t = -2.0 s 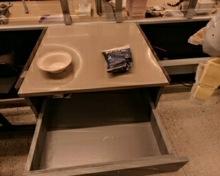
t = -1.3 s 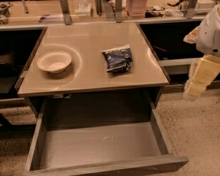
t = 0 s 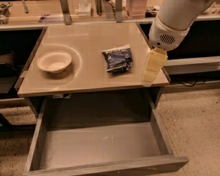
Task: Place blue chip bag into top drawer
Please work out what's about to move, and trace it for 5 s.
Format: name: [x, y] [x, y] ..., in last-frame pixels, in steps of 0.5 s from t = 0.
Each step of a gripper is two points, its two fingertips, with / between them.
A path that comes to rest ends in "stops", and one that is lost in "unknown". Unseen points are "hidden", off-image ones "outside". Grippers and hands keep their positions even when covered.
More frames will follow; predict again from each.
robot gripper with yellow fingers: [147, 84]/[152, 38] [130, 77]/[140, 37] [126, 75]/[137, 37] [123, 73]/[135, 37] [114, 68]/[128, 37] [108, 64]/[125, 38] [108, 64]/[128, 42] [107, 66]/[130, 48] [106, 67]/[131, 52] [108, 66]/[129, 53] [111, 64]/[126, 55]

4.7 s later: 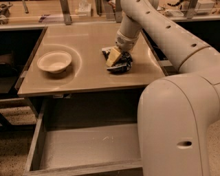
blue chip bag: [118, 59] [119, 58] [120, 57] [130, 53] [140, 58] [145, 63] [144, 72] [142, 90] [139, 102] [131, 113] [120, 131]
robot gripper with yellow fingers: [109, 65]/[128, 54] [112, 63]/[125, 55] [116, 61]/[123, 57] [126, 58]/[133, 53] [135, 63]/[142, 58] [140, 69]/[146, 63] [139, 79]/[145, 72] [136, 97]/[143, 89] [132, 109]/[139, 101] [124, 120]/[131, 112] [114, 137]/[121, 130]

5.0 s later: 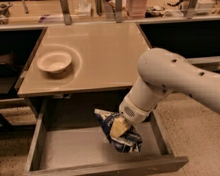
blue chip bag: [120, 131] [117, 139] [115, 137] [115, 134] [114, 130] [113, 131] [109, 135] [96, 148] stops
robot gripper with yellow fingers: [114, 137]/[121, 130] [112, 145]/[119, 138] [110, 142]/[117, 136] [109, 138]/[116, 132] [109, 134]/[116, 129] [107, 135]/[117, 127] [104, 136]/[119, 125] [98, 139]/[122, 120] [103, 140]/[126, 120] [118, 142]/[143, 121] [145, 144]/[179, 123]

